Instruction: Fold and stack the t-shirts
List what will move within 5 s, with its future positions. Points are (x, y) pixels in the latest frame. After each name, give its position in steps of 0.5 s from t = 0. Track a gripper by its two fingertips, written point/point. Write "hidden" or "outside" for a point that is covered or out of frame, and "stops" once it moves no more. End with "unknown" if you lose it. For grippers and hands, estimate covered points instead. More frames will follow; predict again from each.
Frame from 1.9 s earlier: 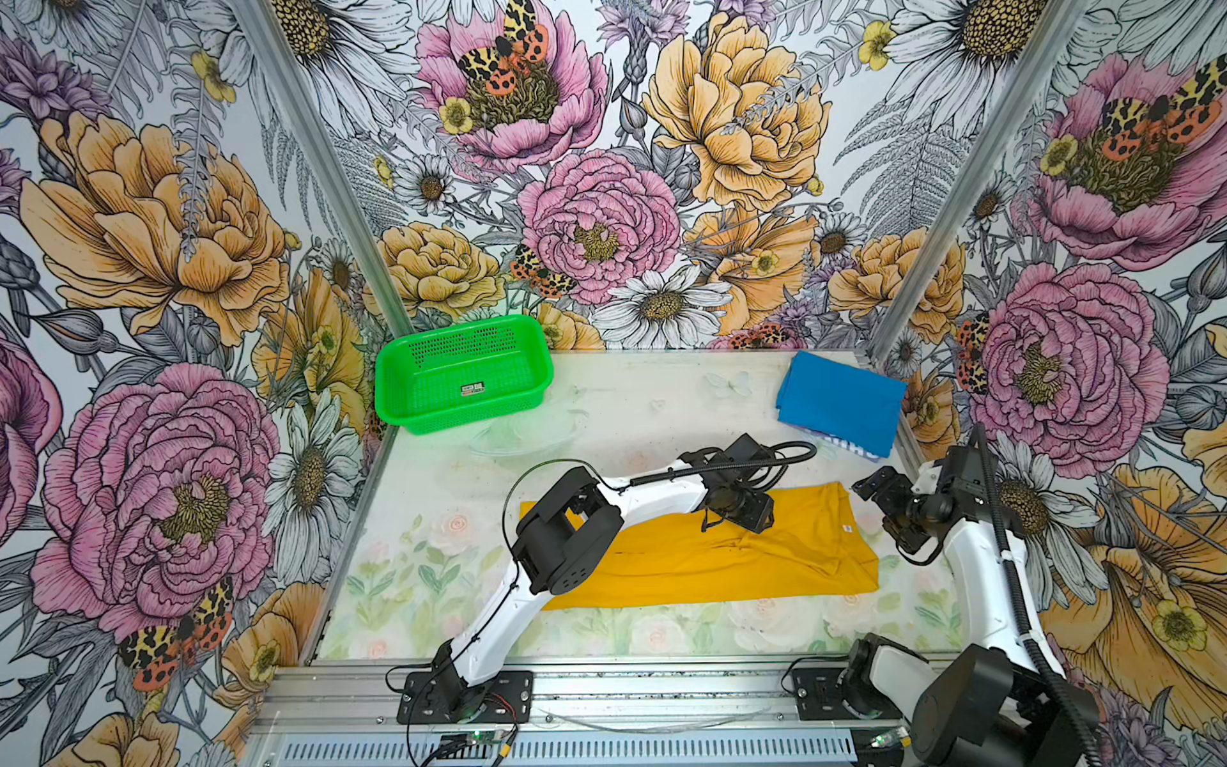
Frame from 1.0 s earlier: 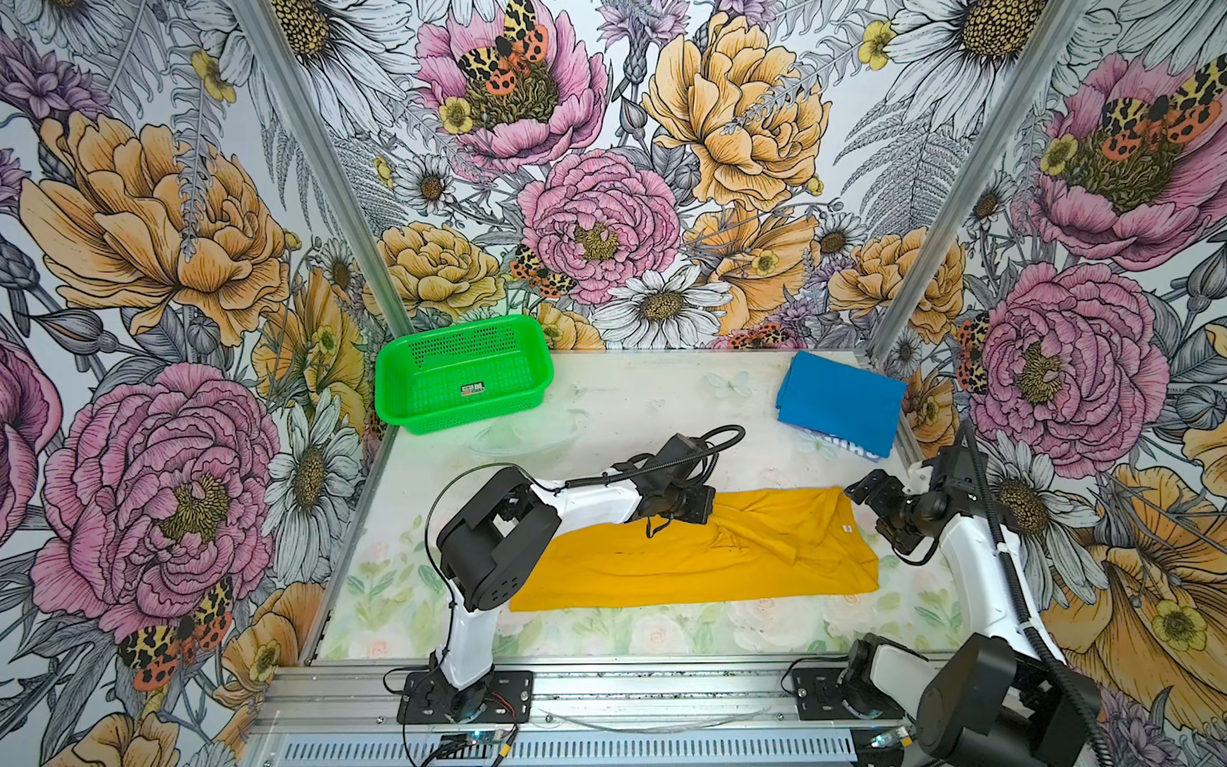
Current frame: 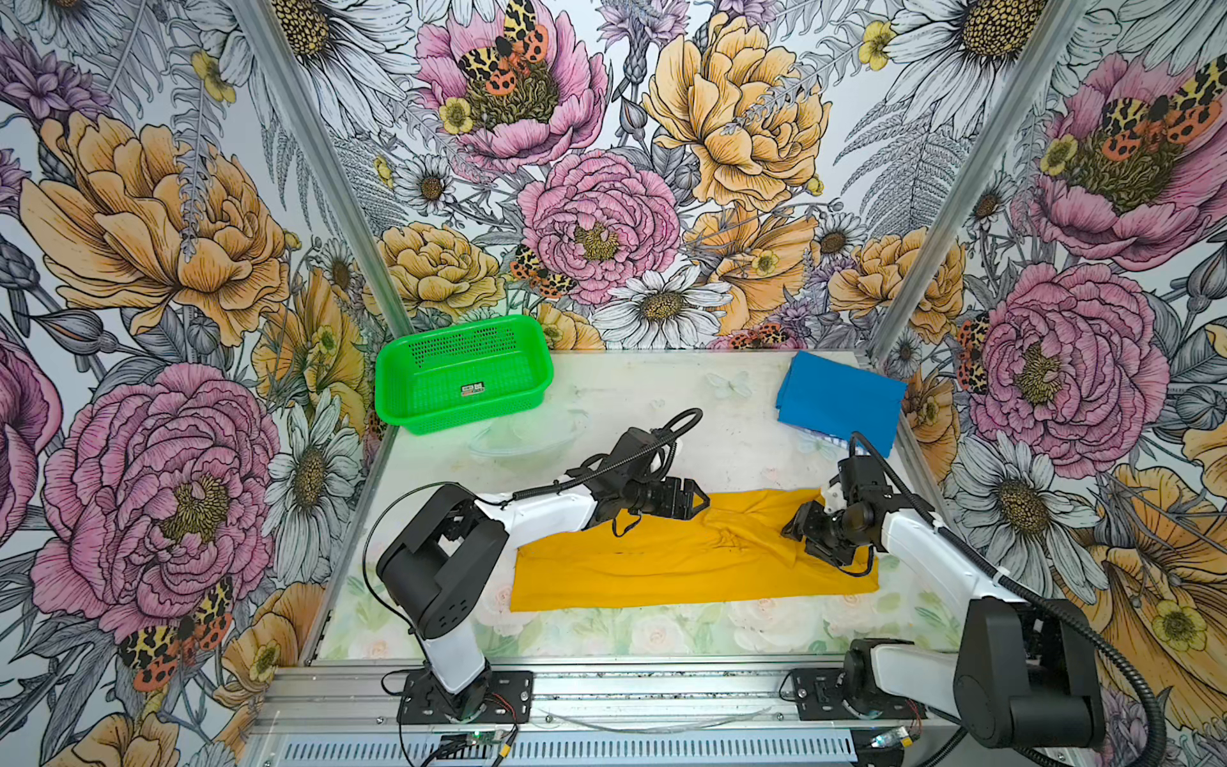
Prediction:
left gripper: (709, 499)/(696, 516) (716, 508)/(701, 525) (741, 518)/(728, 533) (741, 527)/(727, 542) (715, 525)/(700, 539) (607, 501)/(596, 520) (547, 504)/(535, 523) (542, 510)/(526, 527) (539, 508)/(521, 527) (537, 499)/(521, 515) (531, 501)/(521, 512)
right gripper: (782, 531)/(807, 546) (796, 532)/(812, 545) (815, 523)/(831, 538) (820, 511)/(837, 523) (820, 485)/(840, 495) (840, 484)/(859, 498) (850, 483)/(870, 502) (840, 479)/(859, 497) (841, 470)/(861, 487) (834, 471)/(851, 487) (835, 475)/(839, 487)

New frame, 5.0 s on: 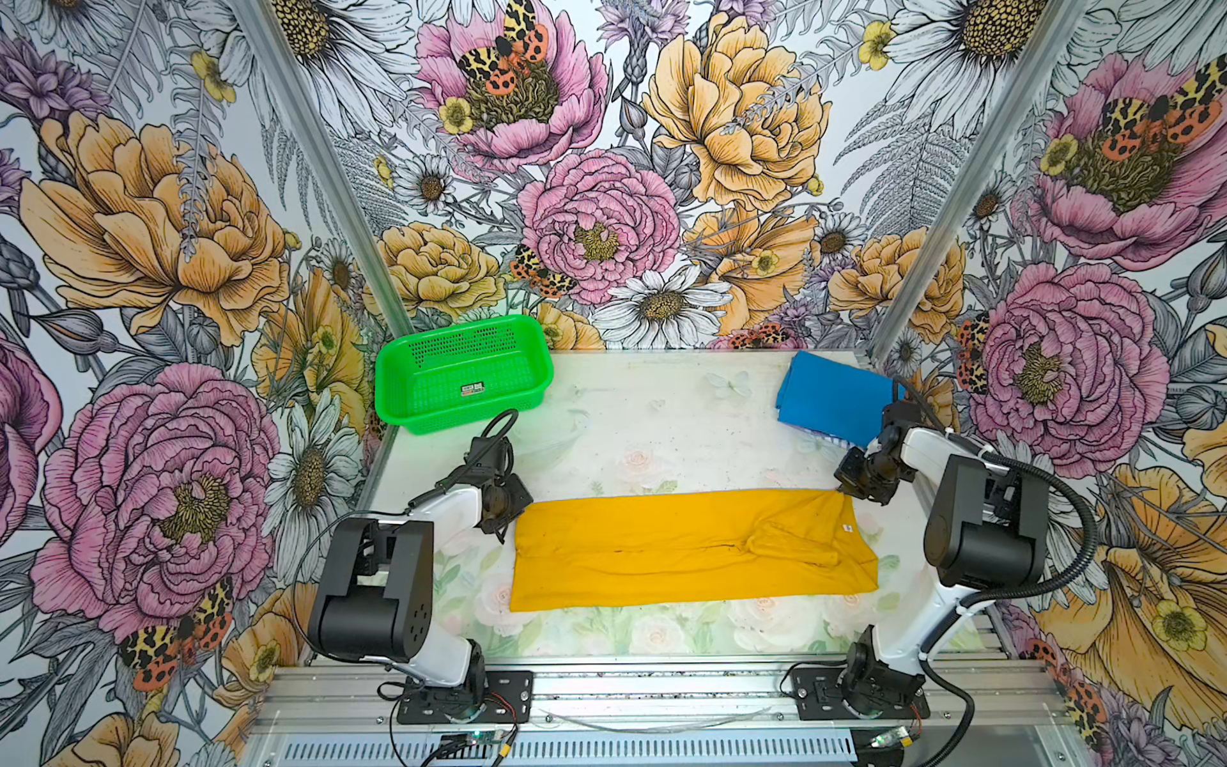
yellow t-shirt: (694, 548) (683, 533) (637, 525) (637, 525) (637, 525) (622, 522) (603, 489) (615, 483) (656, 512) stops
left gripper: (531, 500)/(521, 512) (525, 504)/(516, 514) (489, 514)/(473, 535) (501, 479)/(503, 500) (520, 456)/(533, 477) (511, 460)/(524, 481) (524, 473)/(536, 494) (592, 495)/(599, 522) (667, 560)/(671, 587) (625, 591)/(626, 615) (594, 610)/(593, 637)
right gripper: (836, 477)/(840, 489) (824, 447)/(832, 456) (725, 389)/(744, 399) (730, 448)/(734, 468) (736, 497)/(727, 522) (695, 463)/(702, 470) (653, 390)/(662, 396) (704, 402)/(735, 420) (740, 478)/(772, 491) (716, 563)/(737, 579) (704, 625)/(715, 649)

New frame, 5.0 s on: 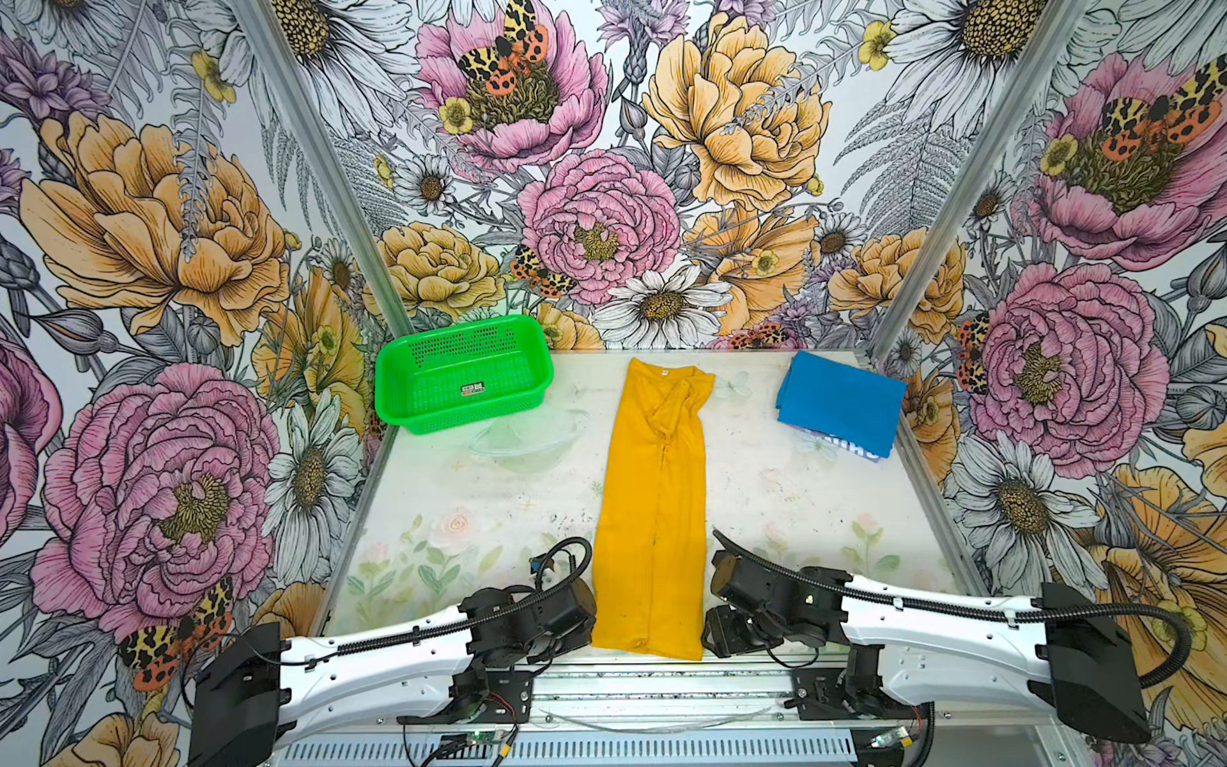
yellow t-shirt: (654, 512) (654, 512) (655, 516) (661, 520) (663, 479) (663, 466) stops
left gripper: (592, 612)/(591, 639) (591, 619)/(588, 639) (594, 630)/(590, 643) (612, 635)/(606, 648) (615, 543)/(612, 550) (635, 476)/(629, 485) (631, 456)/(623, 466) (631, 433)/(634, 452) (626, 466)/(629, 490) (620, 504)/(620, 525) (616, 519)/(614, 535)
right gripper: (704, 629)/(713, 654) (691, 645)/(700, 663) (697, 659)/(704, 674) (709, 654)/(717, 667) (713, 545)/(719, 554) (704, 489)/(711, 495) (702, 470)/(711, 476) (703, 460)/(725, 469) (710, 501)/(729, 511) (714, 534)/(726, 543) (712, 539)/(722, 548)

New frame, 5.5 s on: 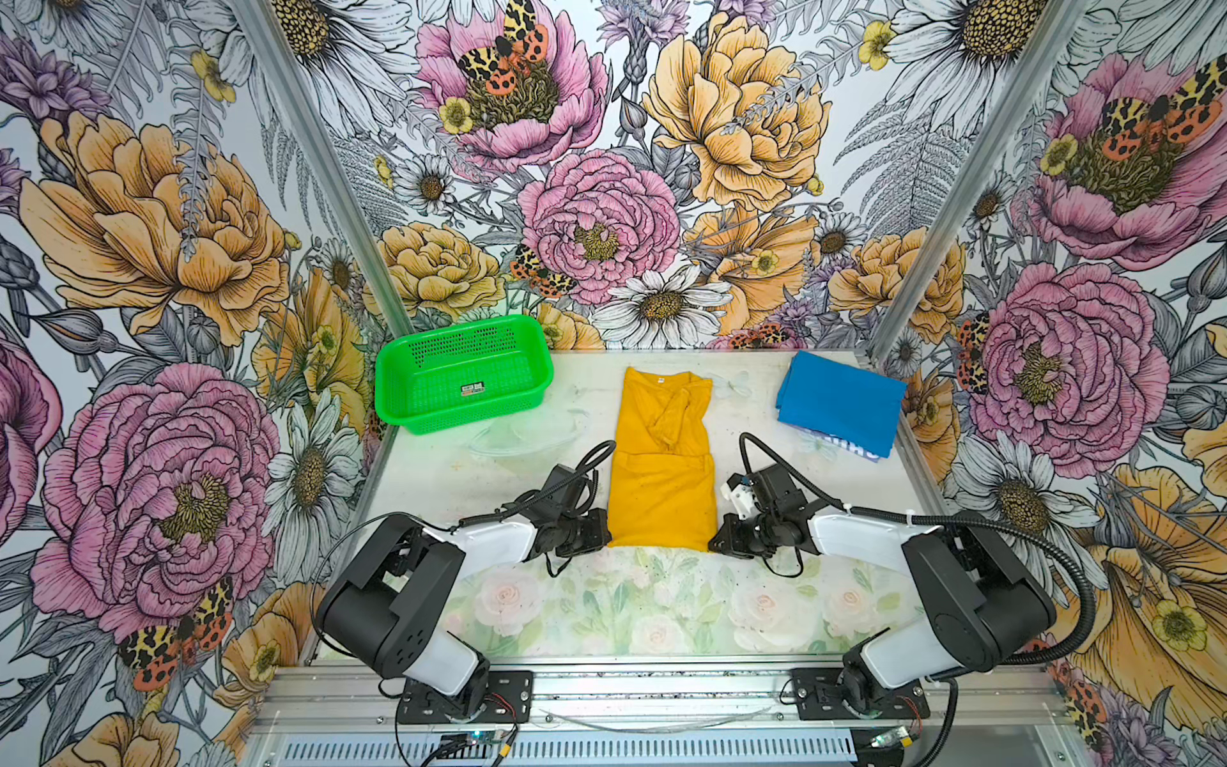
yellow t-shirt: (663, 460) (675, 497) (686, 512) stops
left gripper: (612, 535)/(608, 545) (621, 581)/(617, 591) (638, 585)/(629, 608) (668, 567)/(657, 591) (700, 576)/(688, 599) (707, 583)/(694, 607) (682, 573)/(670, 599) (634, 560)/(625, 586) (618, 585)/(609, 606) stops
right gripper: (709, 545)/(717, 552) (730, 583)/(738, 591) (740, 602)/(755, 614) (724, 487)/(749, 495) (704, 422)/(730, 432) (695, 402)/(725, 414) (703, 421)/(732, 435) (726, 504)/(746, 518) (744, 584)/(759, 599) (736, 604)/(749, 617) (735, 604)/(746, 615)

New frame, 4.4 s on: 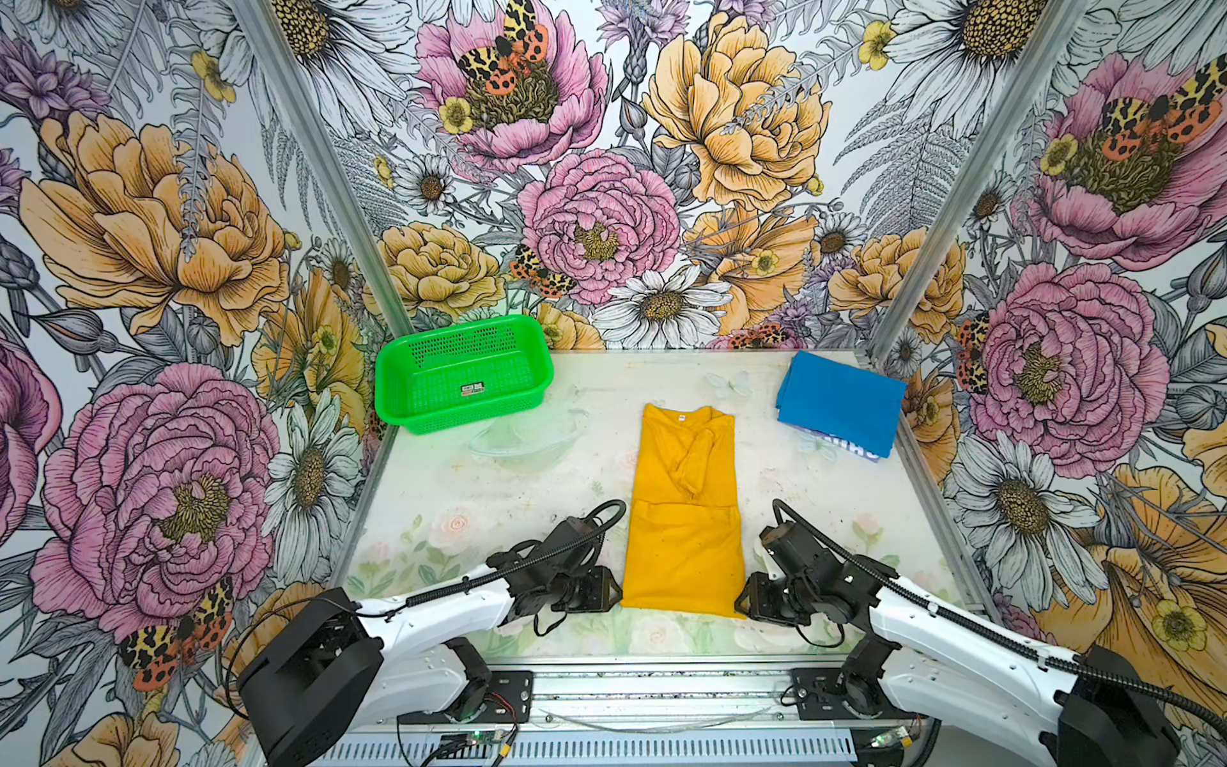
yellow t-shirt: (684, 512) (684, 511) (683, 510) (684, 526) (688, 553) (692, 550) (697, 539) (698, 532) (698, 527) (695, 522) (692, 518)
left gripper: (621, 594)/(615, 608) (619, 590)/(614, 602) (617, 586)/(612, 596) (614, 583)/(610, 593) (619, 573)/(615, 583) (642, 519)/(638, 527) (680, 463)/(677, 471) (688, 451)/(683, 459) (681, 448)/(673, 458) (669, 447)/(662, 461) (657, 447)/(651, 464)
right gripper: (736, 604)/(750, 617) (735, 604)/(747, 615) (735, 604)/(744, 613) (730, 624)/(738, 632) (722, 647)/(731, 655) (727, 604)/(733, 611) (757, 545)/(764, 551) (762, 518)/(769, 523) (753, 482)/(770, 498) (739, 470)/(761, 489) (724, 465)/(749, 484)

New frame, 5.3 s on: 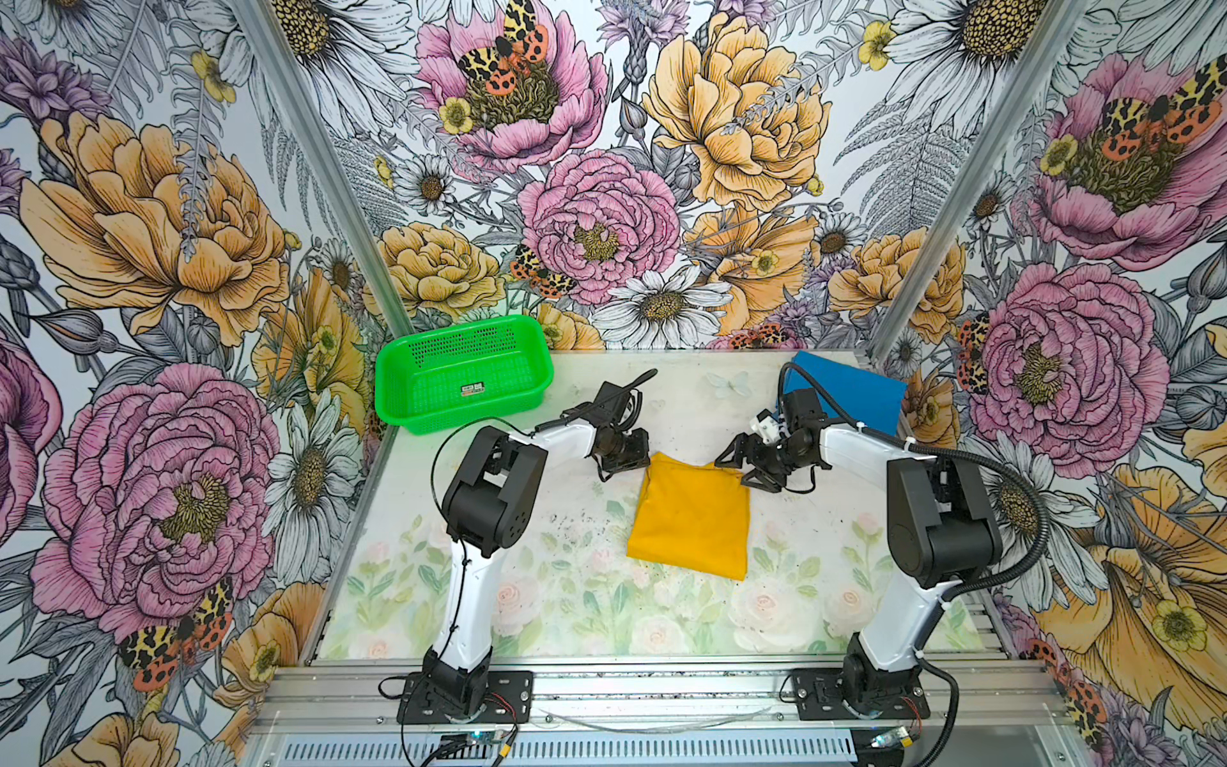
yellow t-shirt: (690, 516) (690, 516) (690, 516) (690, 516) (689, 516) (682, 515) (667, 512) (654, 510) (652, 508) (707, 474) (805, 395)
left gripper: (650, 447)/(644, 466) (626, 444)/(623, 466) (635, 450)/(639, 473) (651, 463)/(656, 490) (646, 476)/(645, 509) (643, 481)/(642, 513) (640, 485)/(640, 514) (620, 479)/(621, 507) (579, 462)/(585, 489) (587, 468)/(579, 498) (669, 512)/(644, 546)
right gripper: (715, 462)/(742, 481) (714, 456)/(740, 475) (723, 450)/(753, 468) (738, 456)/(770, 474) (727, 494)/(762, 511) (692, 513)/(725, 527) (647, 505)/(669, 514) (631, 499)/(639, 515) (629, 493)/(637, 510) (690, 463)/(698, 477) (798, 389)/(805, 403)

